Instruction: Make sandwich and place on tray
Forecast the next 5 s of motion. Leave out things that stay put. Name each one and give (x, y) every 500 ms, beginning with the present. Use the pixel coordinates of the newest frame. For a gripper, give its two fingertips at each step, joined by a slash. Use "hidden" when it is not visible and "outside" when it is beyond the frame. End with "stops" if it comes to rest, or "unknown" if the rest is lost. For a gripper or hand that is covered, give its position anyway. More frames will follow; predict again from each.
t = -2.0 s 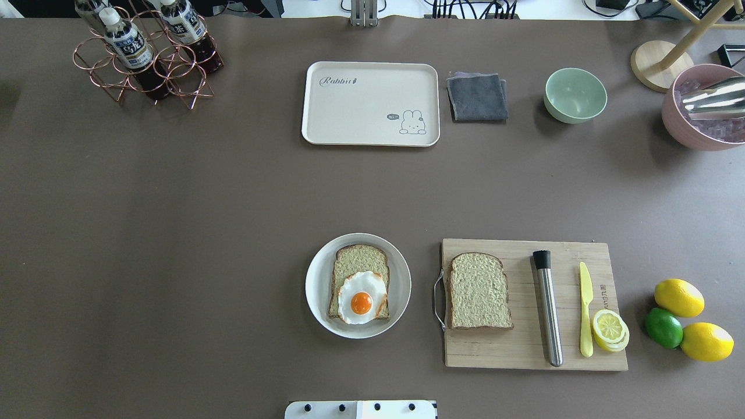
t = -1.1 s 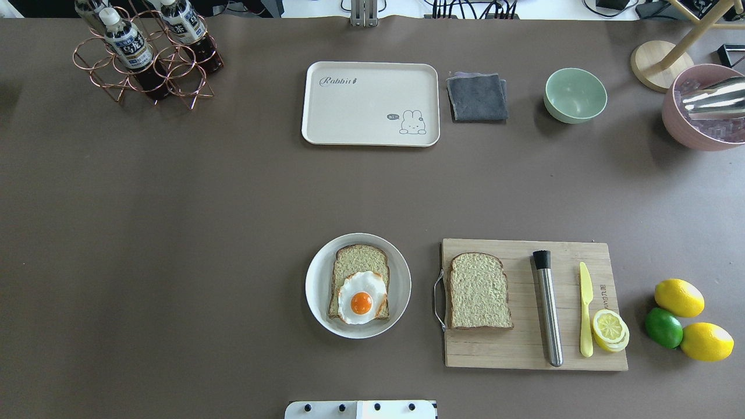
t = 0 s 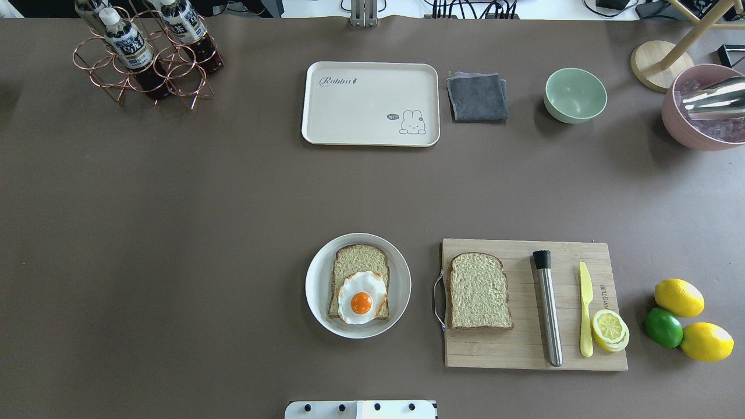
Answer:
robot's left gripper: outside outside outside (33, 130)/(68, 139) (115, 160)/(149, 166) (148, 170)/(183, 176) stops
robot's right gripper: outside outside (711, 162)/outside (611, 191)/(652, 194) (544, 238)/(585, 243) (504, 269)/(543, 273) (492, 284)/(524, 286) (489, 289)/(519, 291) (487, 292)/(514, 294) (487, 292)/(494, 293) (488, 286)/(493, 287)

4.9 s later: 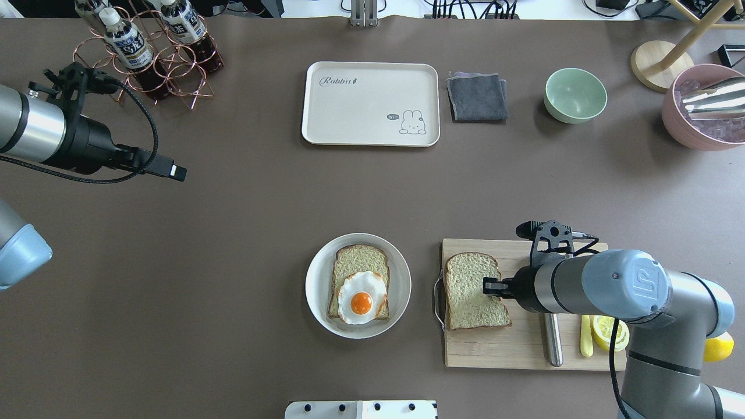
plain bread slice: (476, 291) (474, 270) (455, 263) (385, 276) (365, 283) stops
robot's left gripper: (151, 168)/(186, 175) (151, 169)/(186, 175) (151, 170)/(186, 176) (150, 171)/(185, 177) (150, 171)/(185, 177) (155, 168)/(190, 173) (157, 167)/(192, 172) (164, 170)/(200, 172) (207, 197)/(244, 197) (259, 232)/(298, 233) (272, 254)/(313, 257)
robot's right gripper: (487, 288)/(493, 289) (492, 268)/(494, 269) (458, 259)/(460, 260) (397, 270)/(399, 271) (378, 283)/(381, 283) (380, 285)/(383, 285) (374, 271)/(401, 273) (436, 213)/(477, 222) (552, 179)/(594, 181) (697, 180)/(743, 173) outside

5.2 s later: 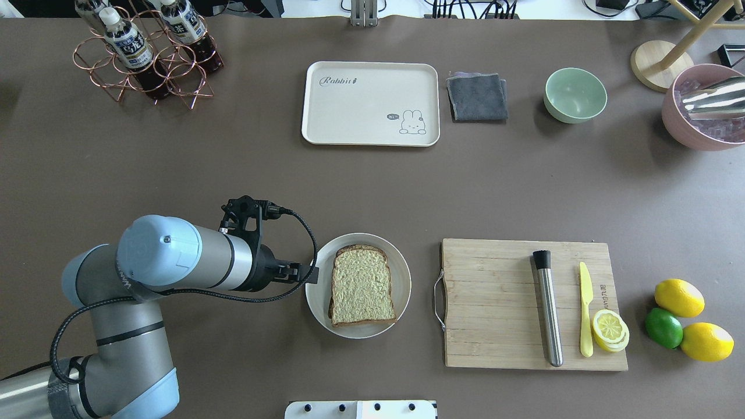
plain bread slice: (362, 286) (362, 286) (362, 286) (362, 286) (362, 286) (353, 306) (354, 310) (353, 279) (350, 239) (348, 185) (354, 124)
round white plate: (359, 285) (359, 285) (359, 285) (359, 285) (359, 285) (359, 292) (361, 291) (360, 261) (357, 222) (351, 171) (353, 112)
brown-crusted bread slice: (360, 283) (360, 283) (360, 283) (360, 283) (360, 283) (361, 292) (365, 291) (364, 261) (360, 222) (354, 172) (357, 115)
robot's left gripper: (275, 268)/(315, 272) (282, 286)/(320, 291) (289, 288)/(320, 292) (300, 289)/(316, 291) (306, 288)/(319, 290) (312, 289)/(313, 289) (313, 287)/(314, 287) (310, 261)/(311, 261) (306, 211)/(307, 211) (298, 145)/(299, 145) (303, 105)/(304, 105)

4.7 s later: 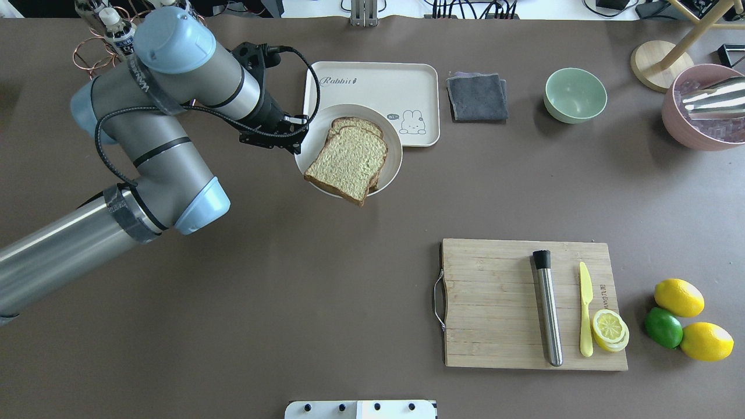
plain bread slice: (346, 164) (358, 104) (368, 100) (378, 100) (385, 100) (380, 102) stops
round white plate: (348, 150) (356, 93) (365, 90) (375, 90) (381, 90) stops
brown-crusted bread slice: (352, 152) (359, 96) (368, 92) (377, 92) (383, 92) stops
robot's left gripper: (296, 128)/(297, 128) (310, 97)/(311, 97) (325, 83)/(326, 82) (336, 84)/(337, 84) (339, 92)/(341, 92) (321, 92)/(347, 88) (289, 98)/(327, 92) (227, 143)/(268, 139) (71, 173)/(113, 181) outside outside

